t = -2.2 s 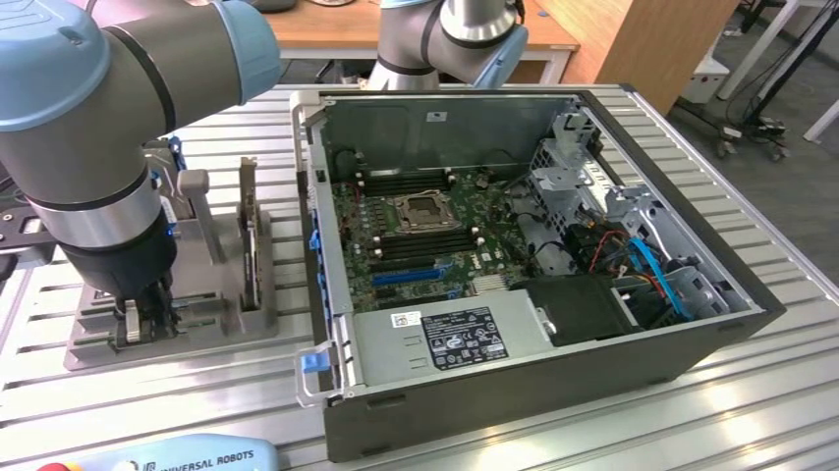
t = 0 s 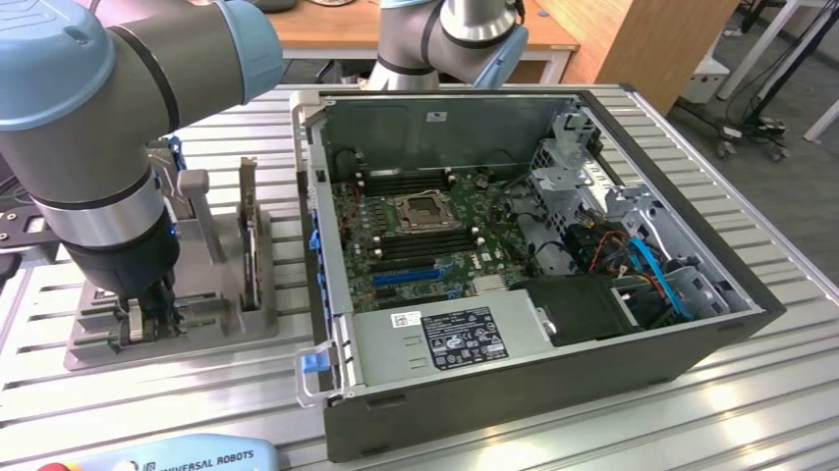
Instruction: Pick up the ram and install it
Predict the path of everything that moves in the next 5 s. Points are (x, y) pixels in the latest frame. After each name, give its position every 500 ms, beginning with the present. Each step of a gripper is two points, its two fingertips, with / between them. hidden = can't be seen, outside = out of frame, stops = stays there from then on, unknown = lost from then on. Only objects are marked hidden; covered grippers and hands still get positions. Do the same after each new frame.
black robot gripper: (165, 336)/(165, 327) (165, 335)/(165, 328) (165, 335)/(165, 328) (165, 335)/(165, 328) (163, 331)/(163, 325) (161, 328)/(161, 322) (161, 328)/(161, 322) (161, 328)/(161, 321) (161, 326)/(161, 319) stops

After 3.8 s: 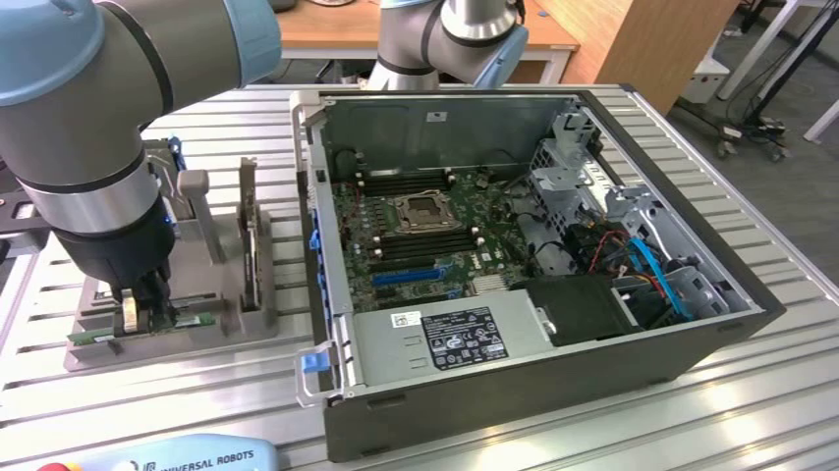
green RAM stick: (142, 331) (140, 328) (138, 325) (136, 323) (134, 320) (131, 315) (128, 310) (124, 304) (119, 297) (115, 292) (111, 286)
black robot gripper: (161, 327)/(161, 321) (160, 324)/(160, 318) (158, 321)/(158, 315) (157, 319)/(157, 312) (155, 316)/(155, 309) (152, 311)/(152, 305) (149, 306)/(149, 299) (145, 300)/(145, 293) (142, 293)/(142, 287) (138, 288)/(138, 281) (135, 282)/(135, 276)

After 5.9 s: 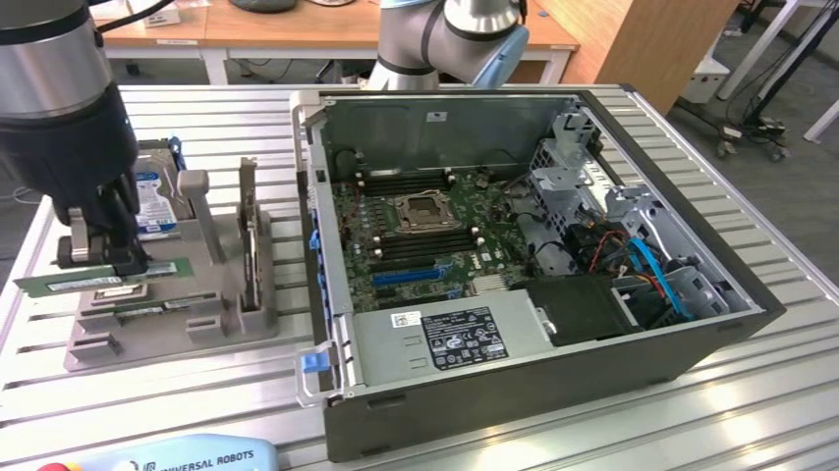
green RAM stick: (104, 277) (101, 272) (97, 268) (93, 264) (87, 256) (83, 250) (79, 244) (75, 239) (71, 233) (67, 228) (63, 221)
black robot gripper: (130, 273)/(130, 267) (128, 268)/(128, 262) (125, 264)/(125, 257) (122, 260)/(122, 253) (118, 254)/(118, 247) (114, 247)/(114, 241) (110, 241)/(110, 235) (107, 235)/(107, 229) (104, 230)/(104, 223) (100, 224)/(100, 217) (96, 217)/(97, 211)

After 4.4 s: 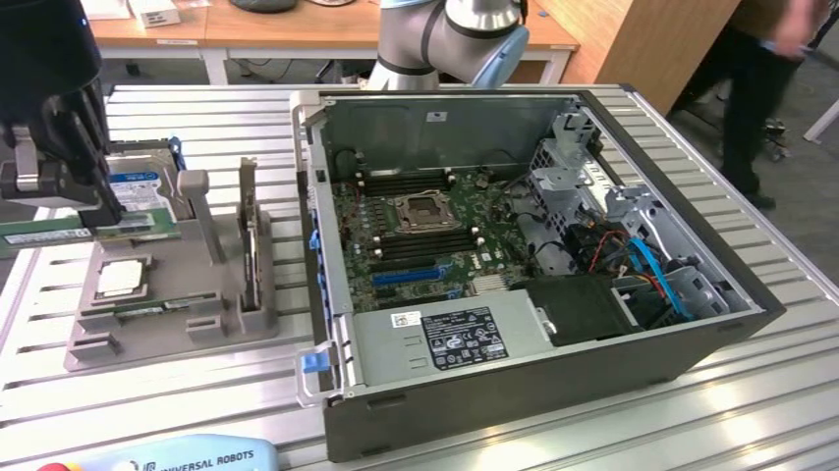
green RAM stick: (68, 229) (64, 222) (60, 216) (55, 209) (53, 205) (52, 203) (51, 201) (53, 200) (61, 200) (68, 200) (84, 200)
black robot gripper: (101, 225)/(101, 218) (97, 219)/(97, 212) (93, 212)/(94, 205) (89, 205)/(90, 199) (87, 202)/(88, 195) (86, 200)/(87, 193) (85, 197)/(86, 191) (87, 196)/(88, 189) (95, 195)/(96, 189) (102, 195)/(104, 188) (117, 195)/(119, 188)

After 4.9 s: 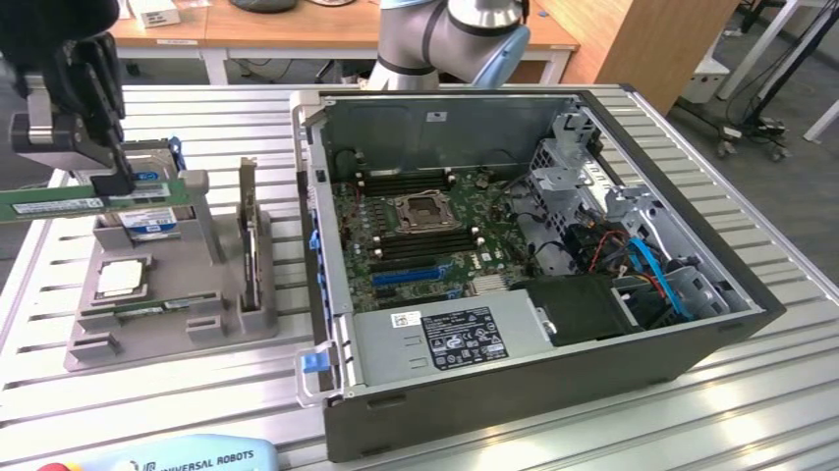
green RAM stick: (81, 200) (95, 199) (111, 198) (128, 198) (147, 196) (165, 194) (185, 193) (205, 192) (225, 190) (245, 188) (268, 187)
black robot gripper: (114, 195)/(115, 188) (130, 194)/(131, 187) (145, 192)/(147, 186) (163, 192)/(164, 186) (179, 191)/(181, 184) (197, 190)/(198, 183) (216, 188)/(217, 182) (235, 187)/(236, 180) (256, 186)/(256, 179) (277, 184)/(277, 178) (298, 183)/(298, 176)

